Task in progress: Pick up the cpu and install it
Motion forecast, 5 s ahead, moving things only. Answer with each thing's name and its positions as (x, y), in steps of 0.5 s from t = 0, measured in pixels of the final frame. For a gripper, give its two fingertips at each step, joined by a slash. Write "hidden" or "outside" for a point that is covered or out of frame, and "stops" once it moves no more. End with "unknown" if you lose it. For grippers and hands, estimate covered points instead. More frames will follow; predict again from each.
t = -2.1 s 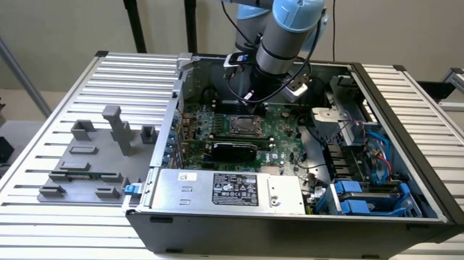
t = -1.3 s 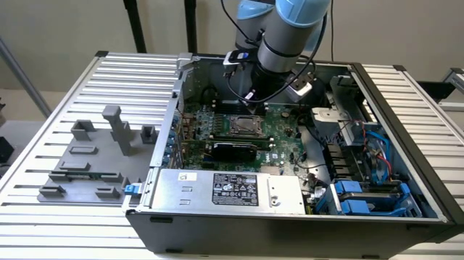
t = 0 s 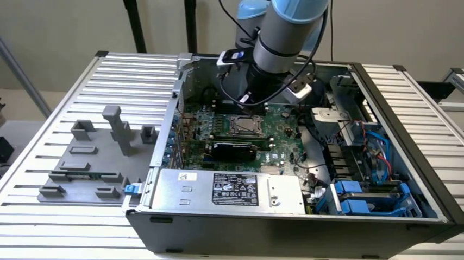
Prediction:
gripper: (248, 117)/(249, 117) (247, 118)/(247, 118) (246, 119)/(246, 119) (243, 122)/(243, 122) (236, 123)/(236, 123) (234, 124)/(235, 124) (234, 126)/(234, 126) (233, 128)/(233, 128) (232, 130)/(232, 130) (230, 132)/(231, 132) (229, 133)/(229, 133)

